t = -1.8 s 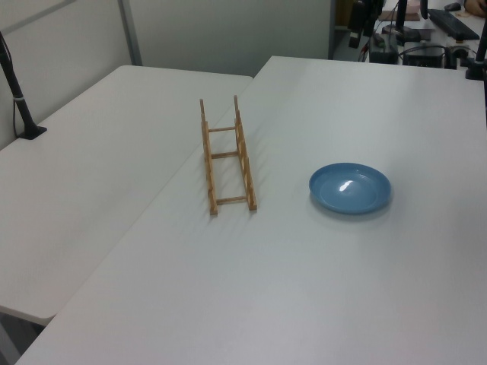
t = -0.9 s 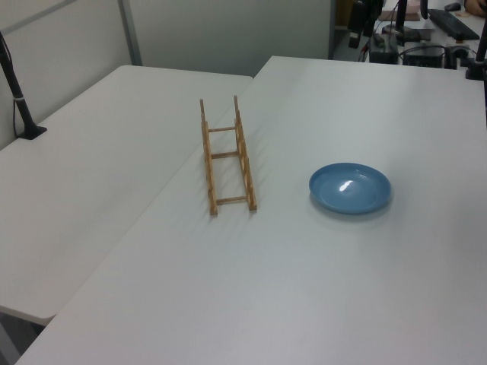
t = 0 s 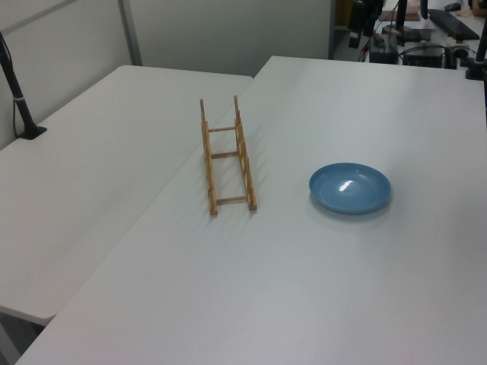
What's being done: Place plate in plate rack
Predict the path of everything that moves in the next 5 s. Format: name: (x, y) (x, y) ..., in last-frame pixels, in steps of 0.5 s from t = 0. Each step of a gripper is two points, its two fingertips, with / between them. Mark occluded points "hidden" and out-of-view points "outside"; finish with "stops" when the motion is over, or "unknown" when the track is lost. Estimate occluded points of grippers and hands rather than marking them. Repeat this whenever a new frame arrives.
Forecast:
blue plate: (350, 189) (350, 189) (350, 189) (350, 189) (350, 189) (350, 189) (336, 191) (333, 189) (324, 181) (315, 168) (296, 124)
gripper: (367, 37)/(353, 48) (367, 38)/(360, 50) (373, 57)/(374, 71) (360, 103)/(361, 118) (347, 137)/(347, 155) (340, 159)/(338, 174) (338, 170)/(338, 171) (336, 170)/(336, 171) (330, 163)/(330, 164) (322, 136)/(321, 137) (312, 86)/(312, 87)

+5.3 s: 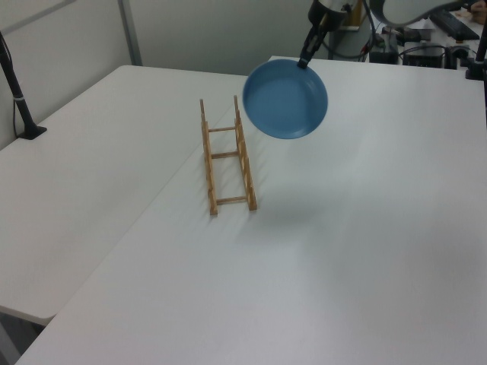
blue plate: (285, 99) (254, 106) (231, 126) (219, 138) (217, 146) (221, 152) (225, 156) (225, 155) (226, 144) (224, 132) (227, 139)
gripper: (302, 65)/(301, 66) (278, 72)/(277, 74) (260, 95)/(259, 97) (248, 110)/(247, 111) (248, 117)/(247, 119) (251, 119)/(250, 120) (254, 127)/(253, 128) (255, 127)/(254, 129) (257, 115)/(255, 117) (259, 104)/(258, 105) (263, 117)/(262, 118)

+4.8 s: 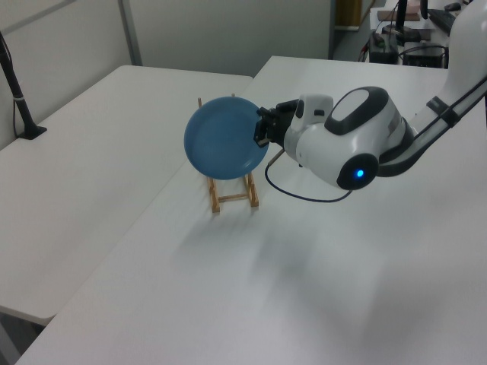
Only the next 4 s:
blue plate: (226, 138) (228, 142) (228, 152) (225, 153) (226, 160) (226, 164) stops
gripper: (261, 112)/(260, 113) (263, 117)/(262, 119) (262, 126)/(260, 128) (260, 129)/(259, 130) (268, 125)/(252, 140) (274, 109)/(243, 130) (291, 84)/(255, 97) (350, 50)/(315, 62) (380, 26)/(357, 37)

